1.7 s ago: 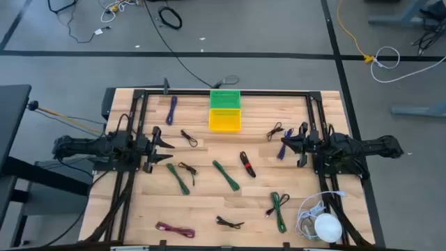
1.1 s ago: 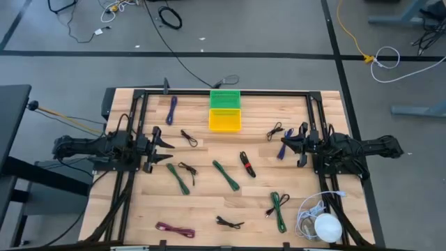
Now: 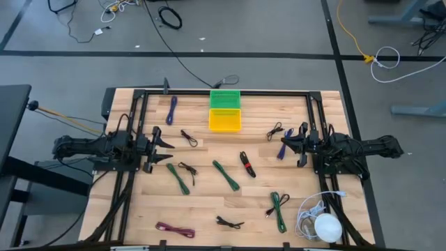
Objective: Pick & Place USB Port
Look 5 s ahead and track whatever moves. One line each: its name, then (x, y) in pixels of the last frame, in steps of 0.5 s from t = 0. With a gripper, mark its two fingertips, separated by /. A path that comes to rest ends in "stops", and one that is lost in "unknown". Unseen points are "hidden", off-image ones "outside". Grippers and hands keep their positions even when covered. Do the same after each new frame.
robot's right gripper: (281, 140)/(281, 139) (281, 140)/(281, 139) (281, 140)/(281, 139) (281, 139)/(281, 138) (297, 121)/(298, 120) (287, 123)/(288, 122) (273, 138)/(273, 138) (275, 150)/(277, 146) (278, 152)/(285, 146) stops

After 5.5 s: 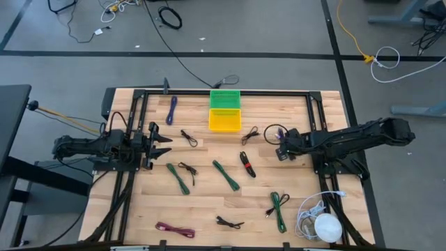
blue bundled cable: (284, 142) (257, 120) (234, 102) (222, 93) (221, 90) (222, 95) (223, 98) stops
robot's right gripper: (288, 148)/(289, 148) (261, 127)/(261, 126) (237, 106)/(237, 106) (228, 97)/(228, 97) (227, 95)/(227, 95) (225, 94)/(227, 92) (222, 101)/(224, 96) (236, 142)/(237, 137) (249, 138)/(250, 133) (247, 139)/(248, 131) (249, 137)/(249, 135)

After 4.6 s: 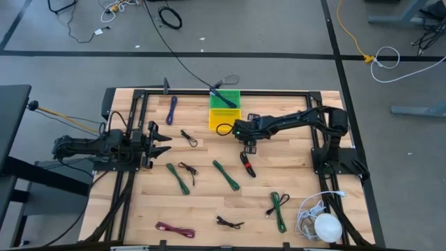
black USB cable: hidden hidden hidden (231, 130) (224, 132) (223, 133) (223, 131) (223, 125) (217, 116) (224, 119) (228, 121)
robot's left gripper: (172, 140)/(171, 148) (172, 140)/(171, 148) (173, 138)/(172, 145) (184, 131)/(185, 137) (208, 130)/(208, 137) (224, 128)/(224, 136) (225, 128)/(225, 132) (224, 121)/(224, 122) (218, 112)/(218, 112) (226, 118)/(226, 118) (226, 116)/(226, 116)
robot's right gripper: (247, 139)/(248, 130) (249, 136)/(249, 136) (251, 136)/(251, 136) (233, 130)/(233, 130) (224, 132)/(224, 132) (223, 134)/(223, 134) (223, 134)/(223, 134) (226, 130)/(226, 126) (231, 129)/(232, 122) stops

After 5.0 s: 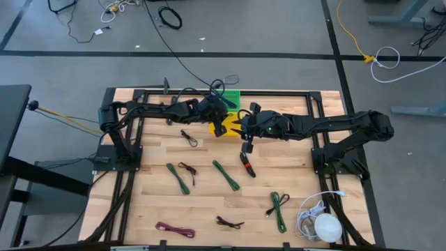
blue bundled cable: (171, 110) (171, 110) (171, 110) (171, 110) (171, 110) (171, 110) (171, 110) (179, 107) (191, 107) (200, 117) (209, 126)
robot's left gripper: (226, 116)/(226, 116) (224, 113)/(226, 118) (212, 109)/(215, 114) (176, 104)/(181, 108) (170, 111)/(175, 114) (171, 110)/(176, 112) (169, 115)/(174, 117) (174, 116)/(175, 116) (190, 107)/(191, 107) (200, 124)/(200, 124) (211, 131)/(211, 131)
robot's right gripper: (231, 129)/(232, 123) (231, 129)/(233, 123) (233, 130)/(234, 124) (234, 131)/(235, 125) (235, 131)/(236, 126) (234, 131)/(236, 126) (235, 132)/(236, 126) (235, 132)/(237, 126) (231, 129)/(232, 123) (224, 130)/(225, 123) (221, 129)/(223, 119)

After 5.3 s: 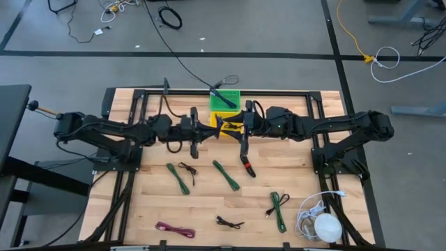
blue bundled cable: (218, 127) (224, 127) (227, 121) (231, 104) (230, 92) (226, 92) (226, 93) (225, 93) (222, 96) stops
robot's left gripper: (219, 131)/(219, 131) (225, 131)/(225, 132) (218, 127)/(219, 131) (207, 135)/(208, 139) (209, 139)/(210, 143) (210, 142)/(210, 145) (211, 144)/(211, 147) (211, 144)/(211, 147) (211, 144)/(211, 148) (206, 146)/(206, 149) (190, 142)/(189, 145)
robot's right gripper: (221, 130)/(223, 120) (222, 125)/(222, 124) (225, 120)/(225, 120) (233, 91)/(233, 91) (227, 92)/(227, 91) (226, 91)/(226, 91) (225, 95)/(225, 95) (226, 95)/(226, 95) (225, 92)/(228, 86) (221, 108)/(223, 101) (214, 154)/(213, 146)

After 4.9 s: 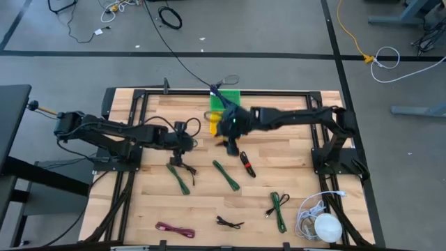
black USB cable: (189, 138) (189, 138) hidden hidden hidden (209, 131) (217, 127) (224, 123) (229, 120) (229, 125) (229, 126)
robot's left gripper: (190, 143)/(190, 146) (186, 139)/(185, 142) (189, 138)/(187, 143) (190, 138)/(190, 140) (188, 136)/(188, 136) (208, 132)/(208, 132) (217, 120)/(217, 120) (229, 120)/(229, 120) (230, 120)/(230, 120) (229, 120)/(229, 123) (221, 117)/(222, 122)
robot's right gripper: (216, 146)/(215, 138) (212, 175)/(210, 166) (213, 179)/(210, 170) (213, 179)/(210, 170) (215, 169)/(213, 160) (216, 164)/(215, 155) (216, 166)/(215, 157) (216, 167)/(215, 158) (216, 167)/(215, 158) (216, 167)/(215, 158) (226, 168)/(226, 159)

